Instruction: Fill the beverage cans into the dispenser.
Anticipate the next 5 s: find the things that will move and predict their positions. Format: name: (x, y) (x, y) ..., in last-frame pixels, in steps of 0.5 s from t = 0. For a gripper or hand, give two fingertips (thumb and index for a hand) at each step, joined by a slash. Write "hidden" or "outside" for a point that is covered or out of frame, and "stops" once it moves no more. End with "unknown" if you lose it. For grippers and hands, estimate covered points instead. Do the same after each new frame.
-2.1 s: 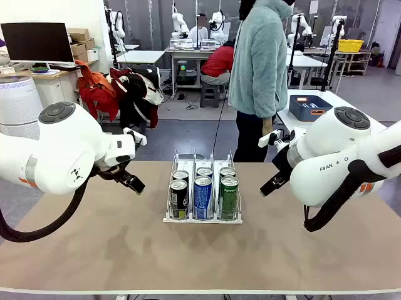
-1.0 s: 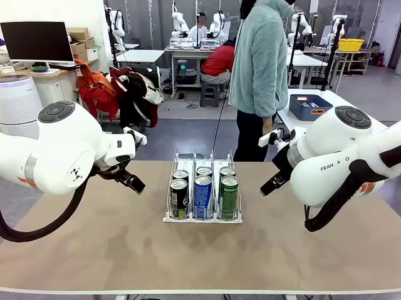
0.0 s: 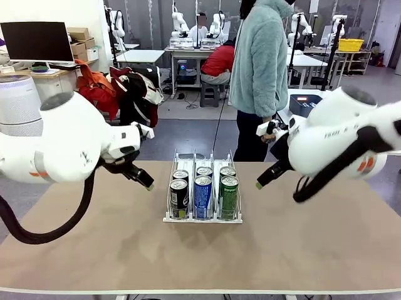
robot's left gripper: (150, 190)/(131, 178) (134, 150)/(123, 139) (125, 131)/(118, 120) (126, 133)/(118, 121) (121, 79)/(112, 71) (103, 56)/(92, 48) (88, 63)/(77, 53) (85, 72)/(74, 62) (85, 72)/(74, 62) (85, 72)/(73, 61) (79, 67)/(70, 59)
robot's right gripper: (278, 175)/(259, 186) (280, 144)/(266, 151) (293, 121)/(281, 127) (290, 120)/(278, 126) (290, 61)/(277, 62) (320, 23)/(307, 23) (351, 30)/(339, 30) (366, 50)/(355, 52) (364, 50)/(353, 52) (364, 50)/(353, 52) (362, 51)/(357, 50)

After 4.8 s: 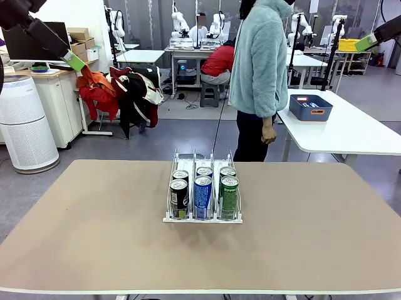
green beverage can: (306, 106) (306, 106) (306, 106) (306, 106) (306, 106) (306, 106) (306, 106) hidden hidden (270, 104) (239, 107)
blue plastic basket: (310, 107) (310, 107) (310, 107) (310, 107) (310, 107) (310, 107) (309, 106) (307, 101) (301, 95) (282, 103) (245, 109)
hand on the left: (276, 137)/(271, 142) (276, 137)/(271, 142) (276, 137)/(271, 142) (276, 137)/(271, 142) (276, 137)/(271, 142) (284, 122)/(279, 127) (295, 105)/(290, 112) (304, 101)/(299, 110) (300, 95)/(295, 105) (267, 102)/(263, 111) (218, 103)/(214, 112)
hand on the right: outside outside outside outside outside outside outside outside (303, 84)/(306, 86) (293, 92)/(297, 93) (268, 100)/(274, 102)
robot's left gripper: (82, 69)/(72, 59) (72, 63)/(65, 55) (72, 49)/(66, 42) stops
robot's right gripper: (362, 50)/(354, 51) (364, 51)/(363, 49) (377, 38)/(377, 37) stops

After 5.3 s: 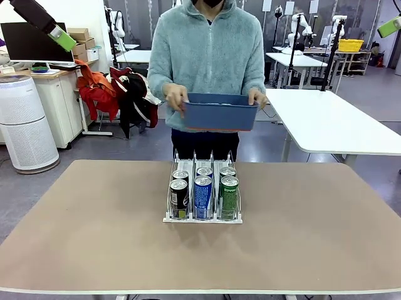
green beverage can: (216, 109) (199, 113) (202, 118) (208, 112) (213, 108) (234, 83) (280, 30) (305, 71) (299, 76) (294, 80) (295, 80)
blue plastic basket: (220, 112) (203, 119) (205, 124) (212, 118) (218, 117) (216, 116) (206, 114) (194, 114) (196, 116) (198, 117) (201, 116)
hand on the left: (187, 102)/(182, 112) (168, 109)/(163, 118) (169, 114)/(164, 123) (176, 107)/(171, 116) (183, 106)/(179, 115) (181, 107)/(177, 115) (173, 104)/(167, 112) (160, 105)/(154, 113) (162, 105)/(156, 113) (164, 106)/(158, 113) (167, 105)/(160, 114)
hand on the right: (251, 104)/(258, 107) (236, 109)/(243, 115) (239, 113)/(246, 120) (233, 105)/(238, 112) (220, 98)/(220, 109) (235, 75)/(234, 90) (269, 33)/(275, 43) (294, 67)/(298, 85) (289, 71)/(292, 89) (284, 75)/(287, 93) (285, 75)/(288, 93)

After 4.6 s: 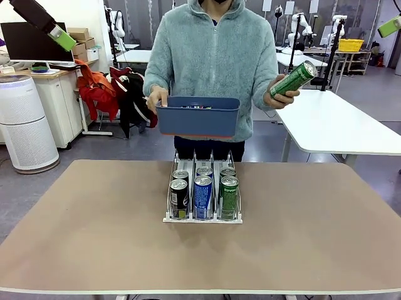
green beverage can: (293, 81) (296, 80) (298, 80) (298, 80) stops
blue plastic basket: (198, 117) (201, 116) (205, 118) stops
hand on the left: (165, 106)/(158, 113) (167, 105)/(161, 114) (169, 107)/(164, 116) stops
hand on the right: (283, 76)/(286, 94) (285, 75)/(288, 93) (287, 75)/(289, 94) (287, 75)/(290, 93) (288, 75)/(291, 93) (289, 75)/(292, 93) (289, 74)/(293, 93) stops
robot's right gripper: (378, 37)/(378, 35) (376, 37)/(377, 36) (354, 45)/(349, 45) (338, 55)/(330, 56) (332, 61)/(324, 63) (333, 60)/(324, 62) (323, 69)/(314, 72) (315, 75)/(307, 77) (310, 75)/(302, 75) (310, 75)/(302, 75) (307, 76)/(302, 76)

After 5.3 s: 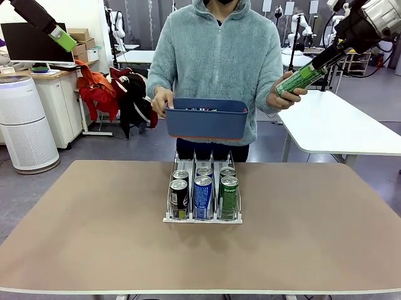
green beverage can: (300, 80) (300, 81) (300, 81) (300, 82) (300, 82) (300, 82) (300, 82) (300, 82) (301, 84) (309, 92) (307, 121)
blue plastic basket: (207, 119) (206, 119) (206, 119) (205, 120) (202, 118) (204, 117) (209, 113) (212, 112) stops
hand on the left: (171, 107)/(166, 116) (171, 108)/(166, 117) (170, 109)/(165, 117) (169, 109)/(164, 118) (166, 108)/(161, 117) (167, 108)/(162, 117) (172, 104)/(167, 113) (177, 102)/(172, 111) (177, 100)/(172, 110) stops
hand on the right: (291, 73)/(293, 91) (290, 73)/(293, 92) (290, 72)/(296, 92) (290, 70)/(299, 93) (281, 76)/(302, 107) (259, 98)/(266, 122) (245, 95)/(253, 115) (244, 95)/(253, 112) stops
robot's right gripper: (304, 77)/(303, 77) (307, 77)/(302, 77) (307, 77)/(302, 77) (307, 77)/(302, 77) (307, 78)/(302, 78) (307, 78)/(302, 78) (307, 78)/(302, 78) (307, 78)/(302, 78) (309, 79)/(303, 79) (318, 86)/(307, 86) (315, 115)/(303, 115)

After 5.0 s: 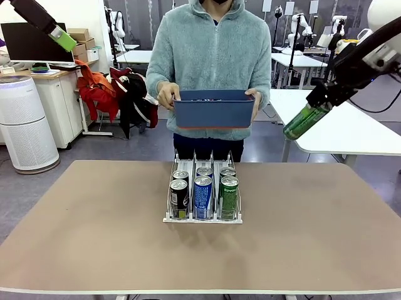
green beverage can: (307, 121) (297, 134) (294, 139) (297, 147) (302, 162) (299, 170) (287, 184) (271, 199) (253, 210) (247, 210) (248, 210)
robot's right gripper: (315, 115)/(303, 115) (303, 134)/(292, 134) (302, 134)/(291, 134) (302, 136)/(291, 136) (310, 152)/(296, 151) (309, 164)/(293, 162) (297, 178)/(280, 177) (281, 193)/(266, 192) (260, 205)/(245, 205) (255, 202)/(240, 204) (255, 199)/(240, 201)

